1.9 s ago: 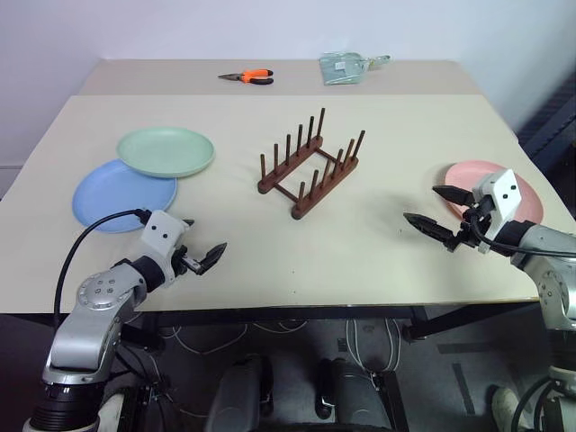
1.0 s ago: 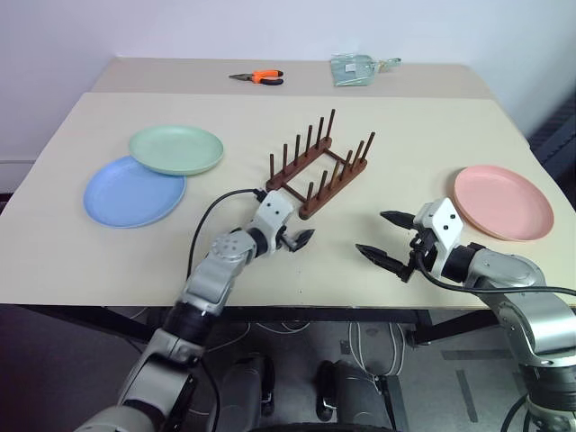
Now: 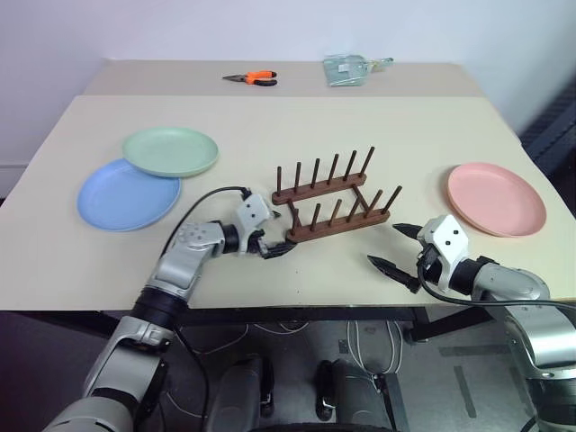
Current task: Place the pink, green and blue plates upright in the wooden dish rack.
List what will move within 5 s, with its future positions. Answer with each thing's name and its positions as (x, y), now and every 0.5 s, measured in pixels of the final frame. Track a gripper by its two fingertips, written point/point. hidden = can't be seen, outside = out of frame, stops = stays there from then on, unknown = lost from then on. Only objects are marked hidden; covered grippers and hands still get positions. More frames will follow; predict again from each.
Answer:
wooden dish rack: (331, 202) (331, 202) (320, 177) (320, 177) (320, 177) (325, 177) stops
pink plate: (496, 199) (496, 199) (484, 193) (483, 192) (471, 139) (436, 88) (406, 118) (386, 142) (385, 142) (383, 141) (378, 140)
green plate: (170, 151) (170, 151) (161, 156) (159, 156) (158, 157) (164, 154) (166, 153) (168, 152) (191, 133) (213, 114) (251, 106)
blue plate: (129, 194) (129, 194) (121, 200) (119, 201) (119, 201) (123, 198) (125, 197) (127, 195) (125, 195) (124, 194) (119, 194)
left gripper: (282, 215)/(298, 243) (301, 249)/(311, 268) (289, 208)/(296, 218) (299, 225)/(309, 241) (290, 229)/(301, 245) (279, 226)/(293, 244) (273, 217)/(296, 239) (257, 186)/(288, 207) (223, 155)/(243, 166) (188, 123)/(198, 125) (199, 107)/(206, 105)
right gripper: (367, 256)/(392, 225) (374, 236)/(378, 231) (370, 209)/(375, 204) (422, 216)/(435, 206) (432, 166)/(446, 158) (425, 85)/(435, 81) (410, 80)/(419, 77) (416, 60)/(444, 58) (359, 116)/(383, 93) (303, 172)/(322, 128) (276, 165)/(280, 146)

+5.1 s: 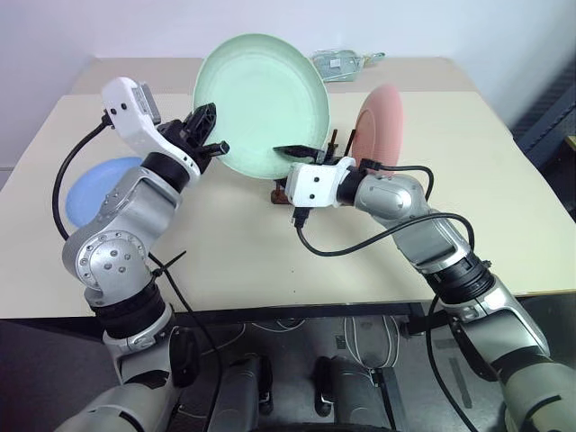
green plate: (261, 106) (298, 56) (341, 82) (334, 128) (335, 138) (339, 139) (329, 139) (332, 139) (338, 139) (335, 139) (332, 139)
blue plate: (117, 194) (115, 197) (113, 197) (115, 196) (120, 194) (128, 190) (234, 77) (258, 84) (284, 4) (286, 28) (289, 51)
left gripper: (208, 105)/(214, 104) (99, 103)/(131, 92) (202, 175)/(226, 184) (193, 175)/(229, 185) (139, 183)/(170, 185) (97, 216)/(104, 214) (170, 84)/(177, 81) (192, 78)/(199, 76) (63, 144)/(85, 134) (92, 157)/(114, 150) (120, 171)/(143, 165)
right gripper: (275, 155)/(274, 148) (297, 115)/(307, 109) (332, 89)/(344, 87) (320, 113)/(351, 102) (306, 125)/(339, 83) (273, 149)/(302, 88) (242, 182)/(250, 121) (248, 149)/(247, 142) (250, 25)/(269, 19) (262, 25)/(278, 21) (274, 25)/(286, 22)

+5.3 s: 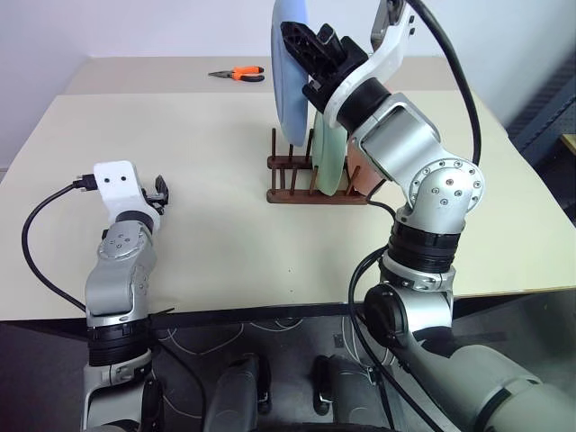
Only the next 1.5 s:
blue plate: (290, 65) (284, 116) (290, 138) (291, 138)
left gripper: (138, 179)/(160, 175) (125, 179)/(168, 174) (160, 203)/(202, 214) (197, 224)/(229, 247)
right gripper: (281, 24)/(292, 23) (272, 64)/(296, 69) (355, 137)/(388, 122) (421, 202)/(449, 176)

